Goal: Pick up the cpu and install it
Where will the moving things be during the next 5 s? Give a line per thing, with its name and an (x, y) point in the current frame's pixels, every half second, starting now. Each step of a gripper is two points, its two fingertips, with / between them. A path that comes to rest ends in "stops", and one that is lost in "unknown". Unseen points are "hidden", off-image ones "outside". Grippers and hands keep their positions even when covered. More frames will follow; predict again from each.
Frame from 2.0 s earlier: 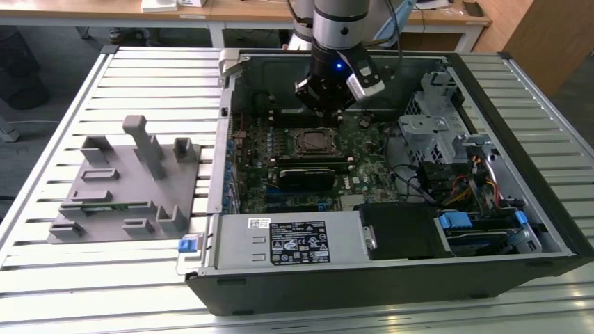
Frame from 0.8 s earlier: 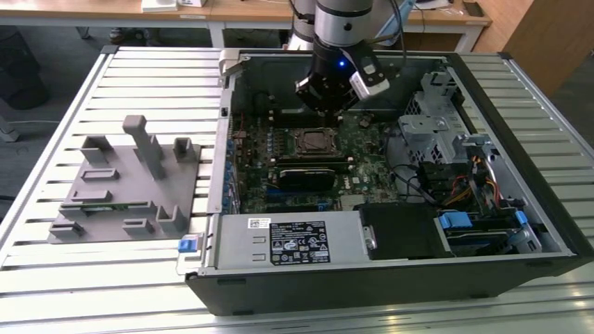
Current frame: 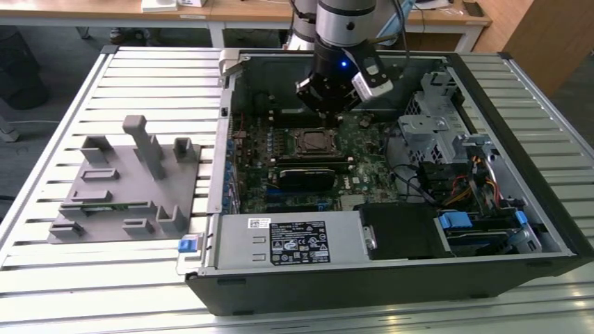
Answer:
gripper: (327, 128)/(327, 128) (328, 133)/(328, 133) (329, 136)/(328, 136) (322, 140)/(321, 140) (319, 143)/(319, 143) (316, 145)/(316, 146) (311, 148)/(311, 148) (308, 151)/(308, 151) (308, 154)/(307, 154) stops

